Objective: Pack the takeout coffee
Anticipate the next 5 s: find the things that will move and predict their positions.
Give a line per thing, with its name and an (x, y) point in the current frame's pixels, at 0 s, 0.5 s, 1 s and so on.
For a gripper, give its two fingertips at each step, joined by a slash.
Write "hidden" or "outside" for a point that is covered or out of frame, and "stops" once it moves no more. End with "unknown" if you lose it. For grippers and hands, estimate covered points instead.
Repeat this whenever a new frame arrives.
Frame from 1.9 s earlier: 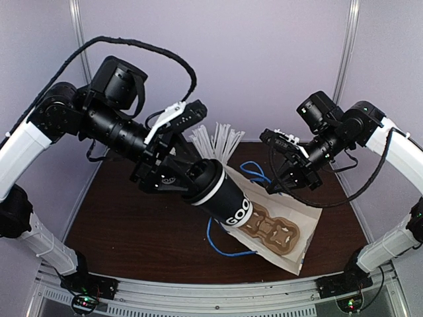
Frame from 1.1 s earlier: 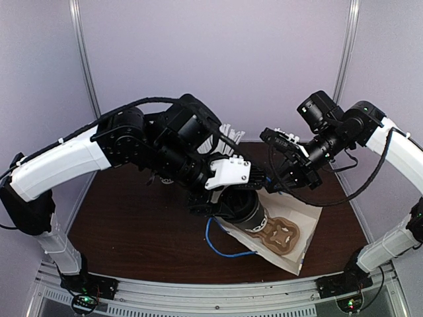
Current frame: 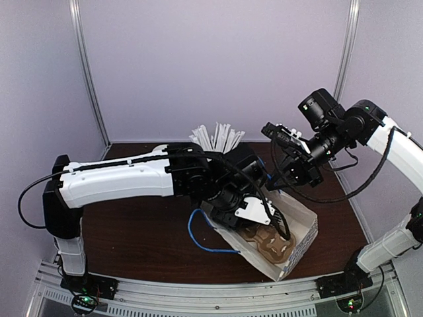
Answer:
checkered paper bag with blue handles: (262, 223) (262, 223) (264, 222) (266, 221) (268, 217) (272, 212) (275, 209) (276, 207) (275, 208) (272, 211) (272, 212)
robot's left gripper: (251, 197)/(240, 221) (254, 197)/(243, 221) (254, 209)/(243, 231) (256, 203)/(246, 226) (256, 203)/(247, 226) (257, 209)/(249, 230) (257, 205)/(251, 227) (254, 201)/(252, 221) (251, 202)/(252, 221) (244, 206)/(248, 224) (242, 209)/(246, 228)
robot's right gripper: (268, 187)/(268, 187) (268, 190)/(267, 190) (266, 194)/(266, 194) (268, 200)/(268, 200) (270, 202)/(270, 202) (292, 163)/(286, 156) (312, 158)/(310, 154) (311, 176)/(312, 175) (307, 195)/(309, 194) (295, 209)/(297, 207) (296, 205)/(298, 203)

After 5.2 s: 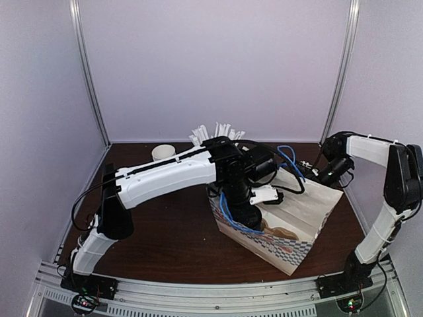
black lidded coffee cup: hidden hidden hidden hidden (249, 223) hidden hidden hidden hidden (241, 229) (237, 236)
checkered paper bag with blue handles: (273, 212) (274, 212) (274, 211) (272, 213) (269, 215) (270, 212) (270, 211) (269, 211) (267, 213) (260, 224) (252, 240)
brown cardboard cup carrier: (268, 233) hidden hidden hidden (265, 236) hidden hidden hidden hidden (264, 240) (261, 244)
robot's left gripper: (242, 208)/(245, 228) (243, 207)/(246, 226) (245, 206)/(247, 225) (248, 204)/(248, 229) (252, 192)/(252, 221) (254, 161)/(259, 195) (242, 134)/(258, 163) (203, 115)/(228, 134) (192, 124)/(217, 143) (175, 123)/(201, 142) (166, 125)/(192, 144)
robot's right gripper: (300, 202)/(302, 200) (299, 204)/(302, 203) (300, 203)/(302, 202) (301, 203)/(303, 201) (301, 202)/(303, 200) (303, 191)/(306, 189) (315, 154)/(318, 150) (299, 171)/(300, 165) (292, 174)/(292, 174) (283, 191)/(283, 191) (280, 222)/(280, 222)

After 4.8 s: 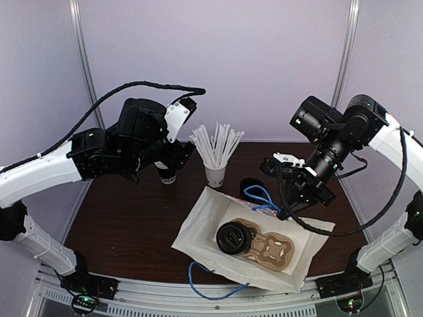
black lidded coffee cup: (237, 236) (237, 236) (246, 224) hidden hidden hidden hidden hidden hidden hidden hidden
checkered paper bag with blue handles: (252, 241) (253, 239) (264, 216) (268, 211) (257, 209) (215, 205) (199, 211) stops
brown cardboard cup carrier: (261, 244) (261, 244) (266, 237) hidden hidden hidden hidden hidden hidden hidden hidden
white paper-wrapped straw: (227, 156) (227, 156) (227, 156) (227, 156) (227, 156) (227, 156) (227, 156) (227, 156) (227, 156) (228, 153) (235, 134)
robot's left gripper: (167, 125)/(193, 144) (166, 123)/(191, 142) (172, 128)/(195, 147) (214, 154)/(234, 165) (219, 167)/(219, 167) (170, 167)/(171, 167) (142, 174)/(158, 178) (124, 140)/(145, 145) (133, 141)/(155, 149) (137, 143)/(159, 152) (140, 144)/(161, 154)
robot's right gripper: (280, 217)/(280, 217) (280, 219)/(280, 219) (284, 186)/(284, 186) (285, 171)/(284, 165) (293, 168)/(292, 159) (295, 151)/(296, 140) (272, 134)/(278, 128) (252, 136)/(258, 133) (240, 134)/(243, 133) (242, 132)/(242, 132) (251, 109)/(251, 109)

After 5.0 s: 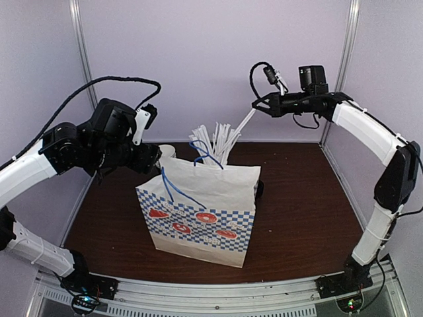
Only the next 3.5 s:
white paper-wrapped straw: (235, 133) (258, 107) (250, 138) (241, 170) (235, 195) hidden hidden hidden
robot's left gripper: (139, 143)/(160, 154) (132, 135)/(154, 145) (126, 142)/(148, 151) (122, 147)/(144, 155) (120, 152)/(143, 162) (122, 151)/(146, 164) (100, 138)/(125, 148) (110, 132)/(133, 142)
robot's right gripper: (253, 105)/(253, 105) (281, 78)/(281, 78) (300, 86)/(300, 86) (268, 125)/(268, 125) (234, 170)/(234, 169) (250, 154)/(250, 146) (305, 141)/(317, 135) (334, 119)/(355, 120)

